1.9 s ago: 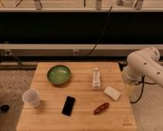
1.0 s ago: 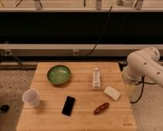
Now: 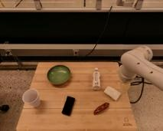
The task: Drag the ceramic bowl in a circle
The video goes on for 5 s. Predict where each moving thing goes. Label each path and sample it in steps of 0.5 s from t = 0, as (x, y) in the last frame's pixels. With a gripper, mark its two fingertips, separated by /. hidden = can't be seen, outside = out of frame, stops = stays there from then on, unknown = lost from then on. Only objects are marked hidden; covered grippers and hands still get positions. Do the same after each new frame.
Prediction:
robot's right gripper: (122, 94)/(117, 76) (112, 91)/(106, 73) (104, 88)/(97, 71) (99, 86)/(90, 70) (94, 84)/(84, 69) (90, 83)/(79, 69) (86, 83)/(74, 70) (83, 83)/(71, 71) (80, 82)/(67, 72) (77, 83)/(63, 73) (75, 84)/(61, 76)

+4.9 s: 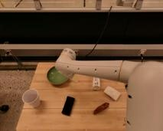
robot's right gripper: (76, 84)/(62, 75) (74, 85)/(60, 77) (73, 85)/(59, 78) (73, 86)/(60, 79) (74, 86)/(61, 80) (75, 87)/(62, 80) stops

